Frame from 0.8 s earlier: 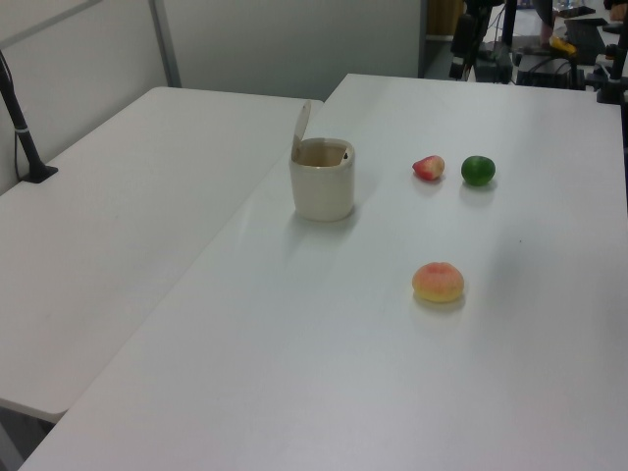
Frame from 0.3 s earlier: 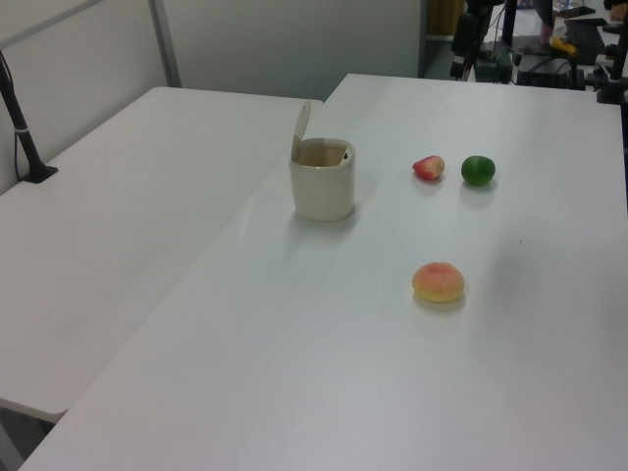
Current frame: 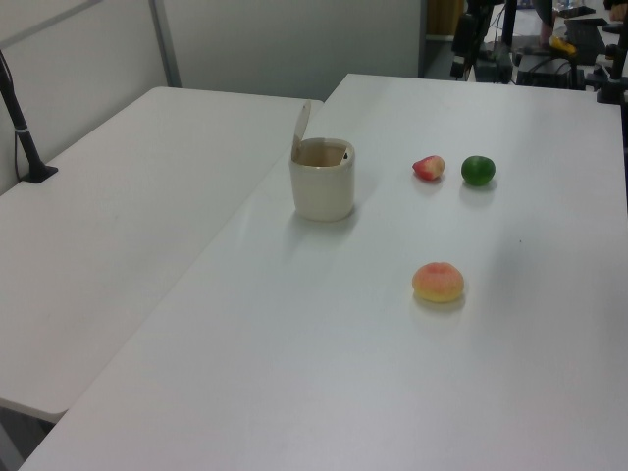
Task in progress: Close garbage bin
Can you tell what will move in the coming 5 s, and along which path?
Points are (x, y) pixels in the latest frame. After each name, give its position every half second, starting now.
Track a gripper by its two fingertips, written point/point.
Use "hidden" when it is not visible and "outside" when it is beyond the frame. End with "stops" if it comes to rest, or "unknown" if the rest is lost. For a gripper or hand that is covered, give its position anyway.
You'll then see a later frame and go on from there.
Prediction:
gripper: (468, 64)/(455, 76) (462, 74)/(457, 79) (457, 82)/(456, 83) (449, 89)/(449, 89) (400, 77)/(400, 77) (359, 60)/(359, 60) (323, 65)/(323, 65) (303, 78)/(303, 78) (301, 92)/(300, 92) (301, 98)/(301, 98) (309, 112)/(309, 112)

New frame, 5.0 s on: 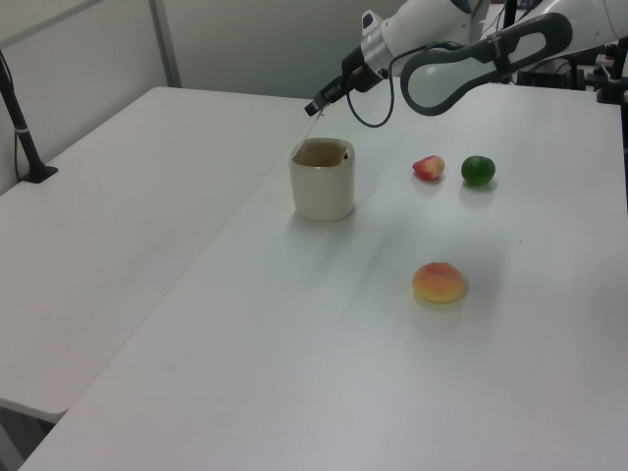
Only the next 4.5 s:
cream garbage bin lid: (307, 134) (314, 142) (319, 149) stops
gripper: (309, 112)/(309, 112) (322, 126)/(322, 126) (331, 141)/(331, 141) (336, 151)/(336, 151) (336, 151)/(336, 151) (344, 129)/(344, 129) (398, 98)/(391, 102) (466, 53)/(452, 63) (474, 53)/(460, 64) (474, 58)/(461, 68)

